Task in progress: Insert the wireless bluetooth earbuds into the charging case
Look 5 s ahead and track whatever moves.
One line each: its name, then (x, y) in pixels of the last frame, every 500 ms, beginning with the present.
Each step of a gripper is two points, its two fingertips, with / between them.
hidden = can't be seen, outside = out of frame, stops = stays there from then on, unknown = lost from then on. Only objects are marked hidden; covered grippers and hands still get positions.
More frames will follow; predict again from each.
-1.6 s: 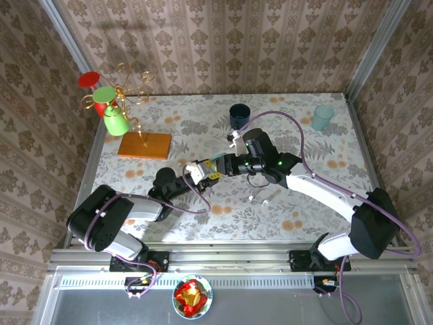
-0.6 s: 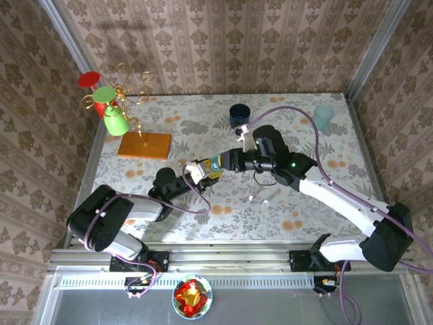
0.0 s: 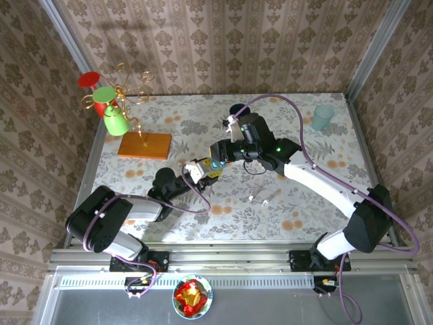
light blue earbud case: (217, 162) (218, 158) (218, 155) (218, 155) (228, 156) (249, 163) (268, 173) (270, 176) stops
robot's left gripper: (217, 162)/(221, 169) (216, 161)/(221, 167) (218, 153)/(223, 159) (221, 154)/(225, 161) (218, 150)/(227, 167) (215, 159)/(227, 179) (219, 166)/(229, 188) (217, 164)/(228, 185) (199, 153)/(214, 169) (170, 161)/(191, 170) (163, 169)/(183, 179)
robot's right gripper: (210, 151)/(217, 150) (218, 155)/(227, 154) (224, 154)/(231, 160) (222, 151)/(224, 156) (227, 153)/(228, 156) (257, 159)/(259, 162) (270, 172)/(273, 176) (274, 171)/(282, 179) (277, 169)/(290, 174) (258, 170)/(273, 171) (256, 169)/(270, 170)

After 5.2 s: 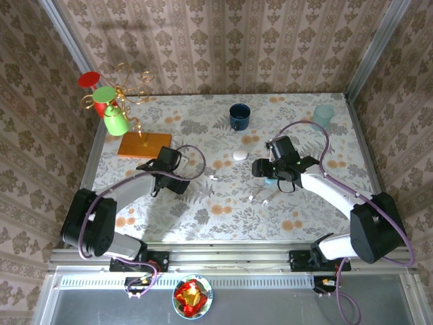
white charging case: hidden hidden hidden hidden hidden (226, 184) (229, 183) (231, 181) (242, 171) (234, 167) (228, 169)
robot's left gripper: (164, 172)/(182, 183) (161, 172)/(175, 180) (169, 174)/(177, 180) (175, 175)/(182, 181) (203, 177)/(207, 186) (223, 178)/(226, 188) (226, 177)/(228, 187) (225, 172)/(229, 188) (210, 158)/(223, 181) (219, 164)/(225, 181) (226, 171)/(228, 184)
robot's right gripper: (255, 169)/(270, 170) (254, 169)/(268, 170) (254, 169)/(268, 170) (255, 165)/(269, 166) (248, 166)/(260, 166) (231, 177)/(241, 175) (228, 181)/(234, 180) (230, 177)/(233, 176) (240, 167)/(242, 166) (235, 165)/(236, 163) (233, 171)/(233, 169)

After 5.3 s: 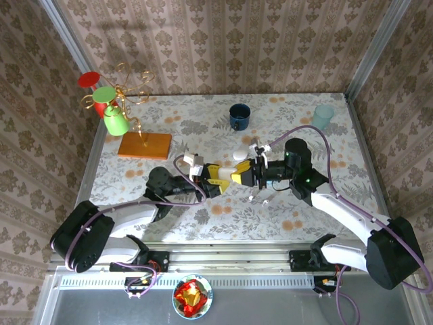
white charging case: (227, 173) (228, 173) (222, 171) (216, 168) (214, 169) (214, 170) (213, 171) (210, 172) (206, 174) (187, 166) (183, 164)
robot's left gripper: (228, 173)/(229, 183) (229, 176)/(229, 179) (227, 176)/(228, 180) (217, 171)/(218, 174) (213, 172)/(215, 175) (214, 174)/(215, 177) (214, 174)/(215, 178) (211, 173)/(213, 177) (206, 178)/(208, 181) (186, 169)/(189, 171) (182, 168)/(185, 170)
robot's right gripper: (232, 175)/(232, 172) (233, 175)/(234, 169) (233, 166)/(238, 159) (245, 160)/(253, 155) (254, 177)/(265, 178) (235, 182)/(245, 181) (241, 191)/(250, 190) (242, 200)/(252, 199) (245, 202)/(255, 199) (243, 200)/(250, 192) (246, 205)/(251, 197)

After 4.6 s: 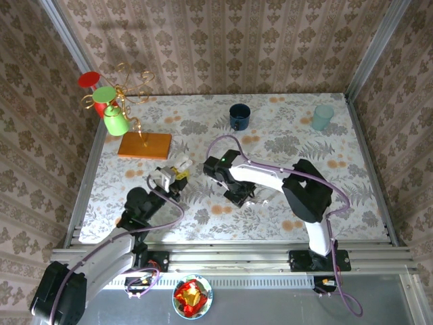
white charging case: (183, 164) (182, 164) (182, 164) (184, 166) (190, 170) (199, 175) (210, 180) (216, 182) (216, 180) stops
white earbud: (250, 202) (250, 202) (250, 202) (247, 199) hidden hidden (214, 180) (212, 179) hidden hidden hidden
robot's left gripper: (184, 168)/(187, 170) (182, 168)/(185, 170) (182, 169)/(185, 171) (184, 170)/(187, 172) (188, 173)/(191, 175) (202, 177)/(204, 180) (215, 184)/(216, 188) (217, 186)/(218, 189) (218, 183)/(219, 187) stops
robot's right gripper: (243, 202)/(250, 194) (247, 206)/(252, 198) (247, 205)/(251, 199) (247, 202)/(250, 199) (239, 183)/(242, 181) (232, 170)/(235, 169) (219, 179)/(220, 178) (215, 181)/(216, 179) (211, 182)/(213, 181) (212, 184)/(216, 178) (214, 181)/(219, 174)

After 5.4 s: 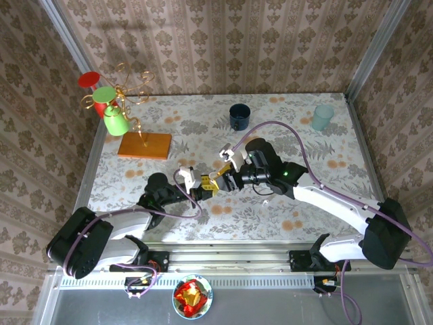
white earbud: (266, 202) (266, 202) (266, 202) (266, 202) (266, 202) (265, 202) (265, 202) hidden (246, 175) (233, 176) (227, 176)
robot's right gripper: (214, 180)/(219, 175) (217, 180)/(221, 175) (219, 177)/(224, 171) (258, 169)/(267, 168) (267, 192)/(276, 194) (263, 198)/(270, 200) (264, 198)/(268, 199) (262, 181)/(266, 181) (251, 168)/(255, 167) (234, 167)/(238, 165) (230, 170)/(234, 168)

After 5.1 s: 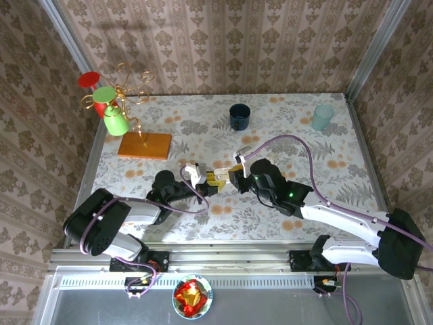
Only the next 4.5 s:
robot's right gripper: (230, 171)/(234, 168) (229, 172)/(234, 169) (233, 165)/(240, 161) (237, 168)/(243, 166) (234, 172)/(240, 170) (232, 175)/(238, 172) (230, 176)/(237, 173) (228, 178)/(238, 173) (226, 180)/(236, 174) (228, 177)/(239, 172)

